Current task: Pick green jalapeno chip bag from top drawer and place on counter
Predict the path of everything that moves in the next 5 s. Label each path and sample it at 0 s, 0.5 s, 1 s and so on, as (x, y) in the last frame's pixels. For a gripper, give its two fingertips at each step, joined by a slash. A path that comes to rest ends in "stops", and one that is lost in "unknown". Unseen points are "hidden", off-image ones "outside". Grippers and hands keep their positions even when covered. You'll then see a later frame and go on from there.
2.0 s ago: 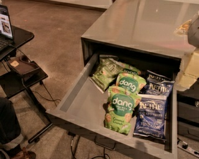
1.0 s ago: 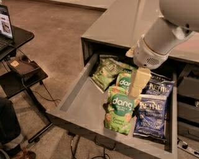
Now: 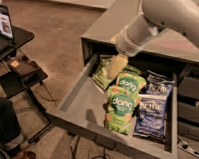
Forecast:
robot gripper: (110, 78)/(111, 41) (104, 74)/(108, 38) (102, 73)/(106, 40) (101, 74)/(106, 44) (99, 74)/(105, 49) (105, 74)/(110, 54) (109, 75)/(114, 57) (112, 75)/(117, 59) (111, 77)/(114, 59) (109, 79)/(110, 60) (107, 79)/(109, 61)

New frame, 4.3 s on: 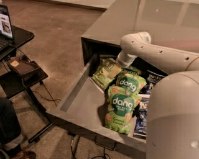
robot gripper: (110, 78)/(111, 60) (108, 79)/(109, 61) (106, 80)/(107, 62) (105, 81)/(106, 63) (105, 80)/(106, 63) (105, 79)/(107, 63) (105, 79)/(107, 62) (106, 78)/(107, 64) (109, 74)/(108, 67) (111, 71)/(110, 65) (114, 68)/(113, 64)

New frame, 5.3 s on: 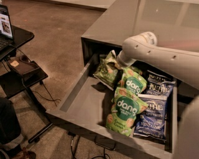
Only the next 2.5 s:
green jalapeno chip bag: (108, 71) (109, 66) (111, 61) (113, 57) (119, 54) (130, 54)
robot gripper: (116, 66)/(114, 63) (118, 61)/(117, 58) (119, 57)/(120, 52) (122, 52)/(123, 48) (127, 49)/(128, 45) (139, 49)/(140, 45)

